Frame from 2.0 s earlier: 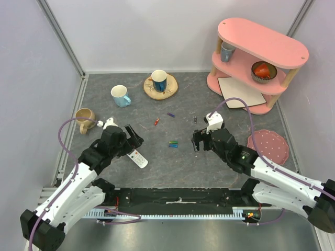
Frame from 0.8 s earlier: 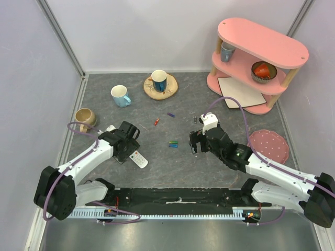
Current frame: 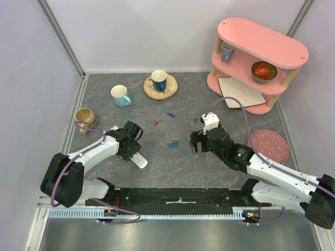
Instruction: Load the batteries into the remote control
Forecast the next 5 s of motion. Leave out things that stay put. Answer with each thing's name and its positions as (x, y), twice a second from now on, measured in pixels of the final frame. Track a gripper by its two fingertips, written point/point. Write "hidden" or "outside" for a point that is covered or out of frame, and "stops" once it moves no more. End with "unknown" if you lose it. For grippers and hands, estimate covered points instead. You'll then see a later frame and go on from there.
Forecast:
white remote control: (136, 157) (135, 157) (150, 135) (163, 127) (166, 127) (169, 126) (172, 126) (178, 125) (183, 127) (181, 127) (180, 128)
robot's left gripper: (128, 159)/(136, 151) (129, 158)/(136, 151) (146, 132)/(151, 128) (164, 121)/(165, 122) (167, 121)/(168, 123) (170, 121)/(170, 123) (170, 120)/(170, 122) (163, 113)/(170, 112) (170, 126)/(181, 124) (173, 124)/(183, 122) (180, 123)/(187, 123)
robot's right gripper: (190, 142)/(206, 135) (190, 142)/(206, 136) (180, 141)/(194, 135) (173, 137)/(179, 132) (168, 138)/(172, 133) (166, 138)/(168, 133) (167, 140)/(168, 137) (177, 135)/(183, 130) (183, 137)/(190, 132) (181, 138)/(189, 133) (180, 138)/(188, 133)

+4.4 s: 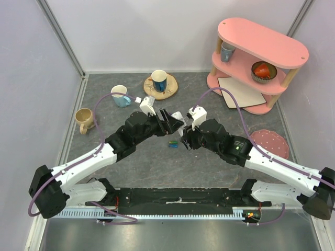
white remote control: (181, 127) (180, 128) (179, 130) (173, 131) (165, 131) (163, 131) stops
robot's left gripper: (172, 124)/(183, 122) (180, 124)/(186, 123) (184, 123)/(187, 122) (171, 124)/(174, 124) (165, 124)/(167, 124) (162, 123)/(165, 123) stops
robot's right gripper: (181, 138)/(189, 133) (180, 138)/(188, 133) (180, 139)/(188, 134) (182, 134)/(198, 127) (180, 140)/(188, 139) (174, 139)/(178, 139) (172, 139)/(176, 139) (171, 139)/(175, 139) stops

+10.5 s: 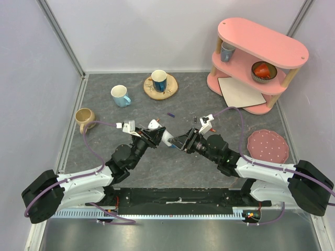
white remote control: (161, 133) (161, 133) (162, 134) (163, 138) (161, 143) (159, 147) (158, 145) (159, 139) (162, 138) (165, 137) (165, 137)
robot's left gripper: (162, 127)/(165, 127) (162, 126)/(165, 127) (164, 129)/(166, 129) (164, 131)/(167, 132) (162, 139)/(165, 139) (160, 141)/(163, 141) (159, 139)/(162, 139) (159, 132)/(162, 133) (163, 125)/(165, 126) (168, 132)/(170, 133) (167, 131)/(169, 131)
robot's right gripper: (168, 140)/(172, 141) (169, 140)/(173, 141) (169, 138)/(172, 139) (170, 139)/(176, 139) (180, 144)/(190, 143) (174, 150)/(180, 150) (168, 151)/(172, 152) (167, 148)/(176, 146) (169, 154)/(181, 142) (165, 148)/(179, 135) (166, 149)/(173, 142)

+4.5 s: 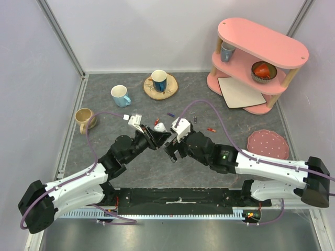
white remote control: (165, 137) (165, 137) (164, 137) (164, 138) (160, 140) (156, 141) stops
robot's left gripper: (168, 132)/(170, 133) (167, 131)/(169, 131) (166, 131)/(168, 131) (166, 133)/(168, 133) (161, 133)/(163, 133) (155, 133)/(158, 133) (155, 136)/(158, 136) stops
robot's right gripper: (165, 148)/(179, 135) (166, 149)/(173, 142) (166, 149)/(173, 141) (169, 150)/(174, 142) (170, 151)/(182, 137) (178, 147)/(187, 146) (171, 144)/(176, 144) (167, 146)/(171, 147) (166, 148)/(169, 149) stops

